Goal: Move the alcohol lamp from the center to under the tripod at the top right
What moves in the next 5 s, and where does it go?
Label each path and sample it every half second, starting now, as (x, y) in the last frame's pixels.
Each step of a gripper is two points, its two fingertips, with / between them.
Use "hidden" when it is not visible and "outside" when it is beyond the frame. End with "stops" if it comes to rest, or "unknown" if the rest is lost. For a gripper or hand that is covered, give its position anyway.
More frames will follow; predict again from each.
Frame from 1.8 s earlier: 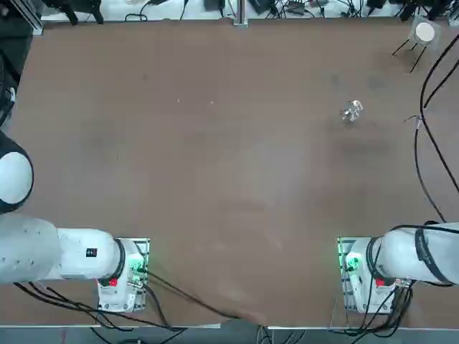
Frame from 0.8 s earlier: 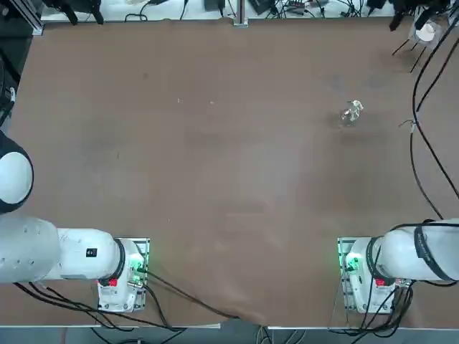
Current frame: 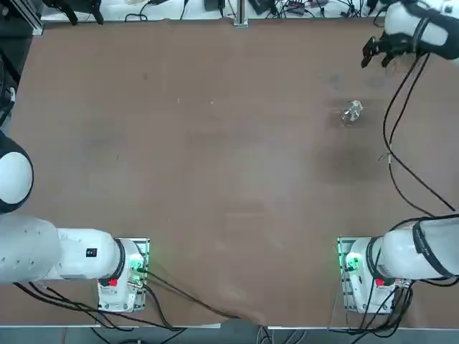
clear glass alcohol lamp: (351, 113) (351, 113) (351, 113) (351, 113) (351, 113) (351, 113) (352, 112) (360, 101) (379, 82) (396, 75) (401, 71)
right gripper: (362, 67)/(384, 67) (352, 88)/(372, 87) (346, 98)/(364, 97) (346, 102)/(362, 101) (347, 105)/(360, 104) (348, 107)/(359, 104) (350, 106)/(359, 103) (357, 96)/(367, 92) (375, 76)/(386, 73) (394, 70)/(405, 68) (399, 65)/(411, 66)

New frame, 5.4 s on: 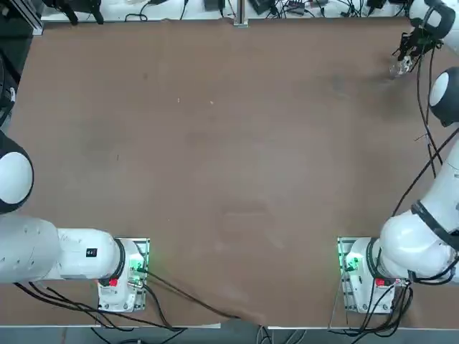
clear glass alcohol lamp: (400, 67) (402, 67) (402, 67) (402, 67) (402, 67) (402, 67) (402, 67) (402, 67) (402, 65) (404, 61) (407, 56)
right gripper: (399, 60)/(412, 62) (400, 61)/(413, 63) (398, 59)/(413, 62) (392, 56)/(412, 60) (384, 69)/(403, 73) (391, 79)/(402, 82) (393, 80)/(402, 83) (394, 80)/(402, 82) (397, 73)/(402, 76) (395, 69)/(400, 72) (394, 65)/(399, 67)

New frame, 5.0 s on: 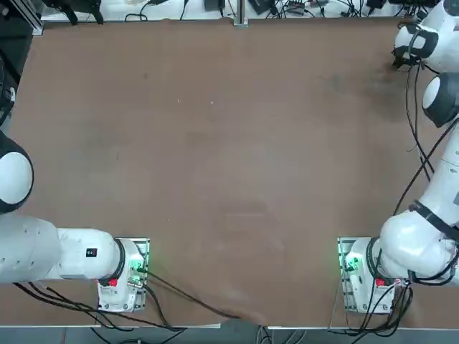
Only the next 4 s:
right gripper: (394, 65)/(399, 67) (396, 63)/(401, 65) (398, 60)/(403, 62) (395, 59)/(400, 62) (392, 55)/(398, 59) (394, 35)/(408, 39) (396, 14)/(420, 17) (397, 6)/(422, 9) (402, 16)/(429, 17)

